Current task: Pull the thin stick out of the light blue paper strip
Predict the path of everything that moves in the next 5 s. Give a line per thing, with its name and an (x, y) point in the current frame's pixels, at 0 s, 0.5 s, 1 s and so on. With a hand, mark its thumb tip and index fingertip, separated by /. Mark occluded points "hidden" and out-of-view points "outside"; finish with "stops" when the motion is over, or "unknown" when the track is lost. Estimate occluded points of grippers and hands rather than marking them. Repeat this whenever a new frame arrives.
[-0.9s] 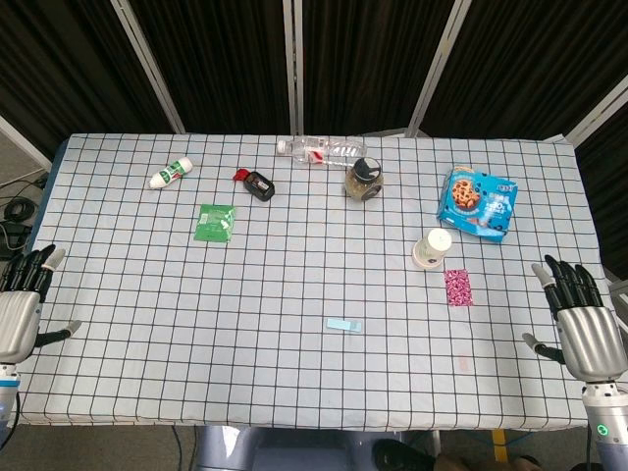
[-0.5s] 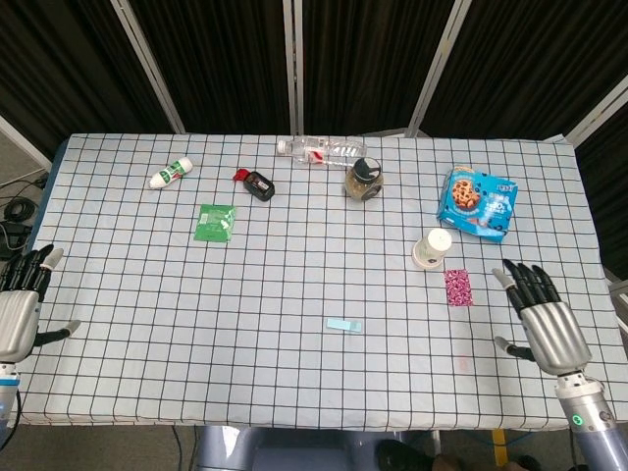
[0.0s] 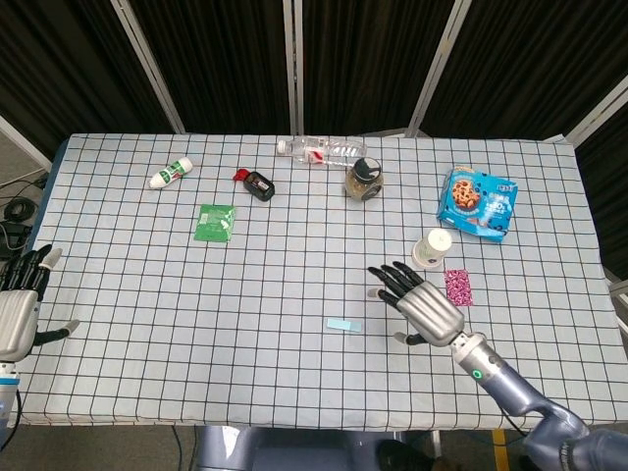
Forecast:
light blue paper strip: (346, 325) (346, 325) (346, 325) (346, 325) (346, 328) (328, 307) (316, 287) (305, 280) (302, 279) stops
thin stick: (341, 324) (341, 324) (341, 324) (341, 324) (340, 325) (324, 305) (312, 287) (301, 279) (298, 278) stops
left robot hand: (77, 321)/(61, 249) (77, 322)/(58, 250) (78, 323)/(60, 250) (80, 322)/(62, 251) (83, 322)/(67, 251) (131, 312)/(129, 250) (207, 294)/(214, 250) (265, 288)/(272, 257) (286, 288)/(289, 269) (292, 287)/(293, 276) (292, 286)/(293, 279)
right robot hand: (395, 335)/(369, 293) (362, 336)/(339, 315) (361, 334)/(342, 321) (362, 330)/(350, 322) (354, 326)/(348, 326) (334, 300)/(330, 302) (325, 280)/(322, 281) (314, 273)/(311, 275) (310, 272)/(308, 274) stops

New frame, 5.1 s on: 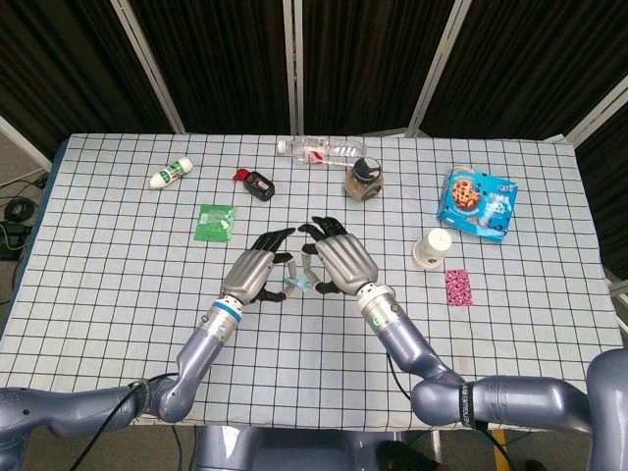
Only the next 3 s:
light blue paper strip: (300, 283) (300, 286) (300, 282) (329, 270) (364, 277) (351, 269) (351, 269)
thin stick: (295, 283) (294, 285) (291, 283) (269, 279) (240, 277) (251, 276) (251, 276)
left robot hand: (292, 286)/(293, 280) (289, 287)/(286, 284) (287, 285)/(284, 282) (260, 281)/(258, 276) (227, 280)/(224, 262) (192, 287)/(187, 218) (106, 295)/(86, 222)
right robot hand: (309, 275)/(306, 276) (309, 276)/(306, 278) (311, 276)/(308, 277) (336, 265)/(333, 265) (377, 277)/(371, 264) (425, 298)/(408, 233) (511, 309)/(508, 241)

